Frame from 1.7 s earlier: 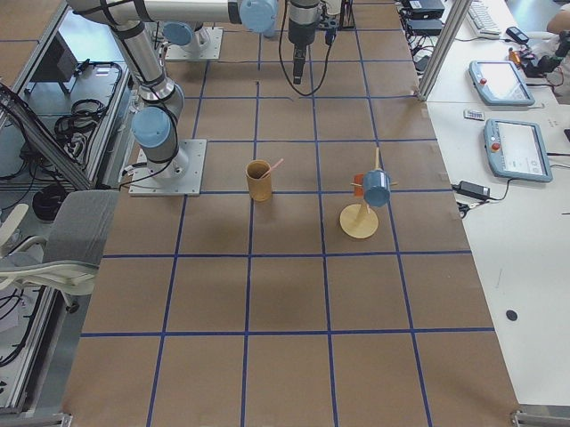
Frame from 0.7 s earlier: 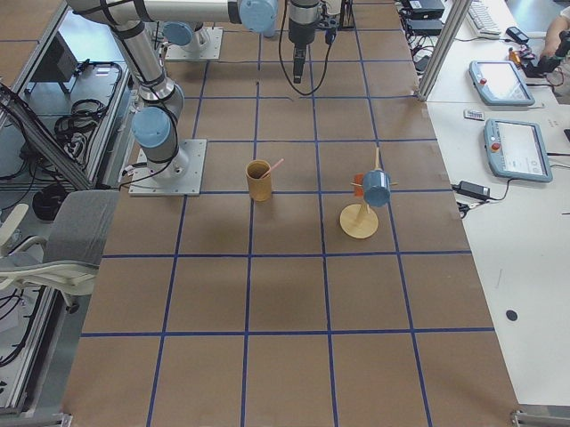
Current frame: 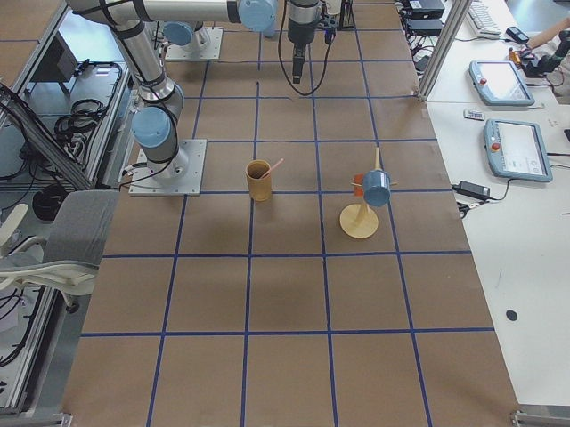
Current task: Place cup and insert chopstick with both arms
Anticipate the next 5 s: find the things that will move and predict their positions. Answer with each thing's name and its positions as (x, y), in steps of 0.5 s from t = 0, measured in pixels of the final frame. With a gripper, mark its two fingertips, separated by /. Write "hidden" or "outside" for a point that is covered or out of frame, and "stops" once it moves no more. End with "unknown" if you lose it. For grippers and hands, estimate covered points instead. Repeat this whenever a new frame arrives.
left gripper: (296, 84)/(296, 79) (296, 84)/(296, 79) (296, 88)/(296, 84) (295, 101)/(295, 97) (294, 115)/(294, 109) (291, 131)/(291, 125) (280, 153)/(280, 148) (274, 165)/(274, 159) (268, 175)/(268, 169) (275, 172)/(273, 165) (281, 168)/(278, 162)

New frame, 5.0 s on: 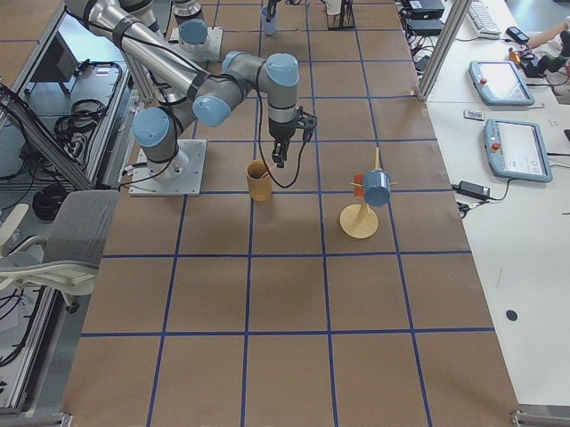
light blue cup: (269, 21) (279, 26) (288, 31) (301, 49) (312, 69) (315, 76) (318, 84) stops
pink chopstick: (266, 174) (266, 174) (266, 174) (268, 173) (270, 164) (273, 149) (276, 134) (308, 120) (323, 107) (327, 84) (330, 60)
left gripper: (281, 168)/(278, 162) (281, 167)/(278, 162) (281, 167)/(279, 162) (282, 165)/(280, 160) (286, 155)/(284, 151) (292, 136)/(289, 132) (297, 118)/(294, 114) (327, 99)/(323, 97) (341, 84)/(338, 83) (340, 61)/(336, 60) (339, 38)/(335, 38)
right gripper: (269, 22)/(270, 16) (280, 27)/(280, 21) (291, 32)/(291, 25) (305, 48)/(304, 42) (317, 66)/(316, 61) (320, 74)/(319, 68) (323, 82)/(322, 76) outside outside outside outside

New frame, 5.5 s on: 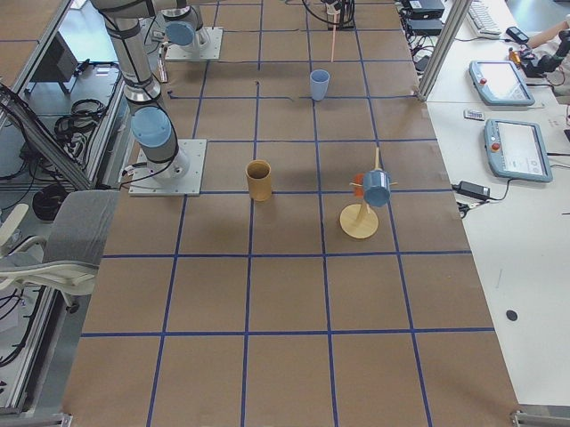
pink chopstick: (334, 36) (332, 35) (330, 34) (330, 34) (326, 43) (318, 66) (315, 79) stops
left gripper: (338, 15)/(334, 15) (335, 14)/(331, 14) (334, 12)/(329, 12) (333, 12)/(329, 12) (333, 11)/(328, 11) (334, 10)/(325, 8) (336, 11)/(325, 9) (338, 16)/(328, 12) (331, 31)/(323, 27) (317, 56)/(313, 52) (305, 79)/(304, 75)

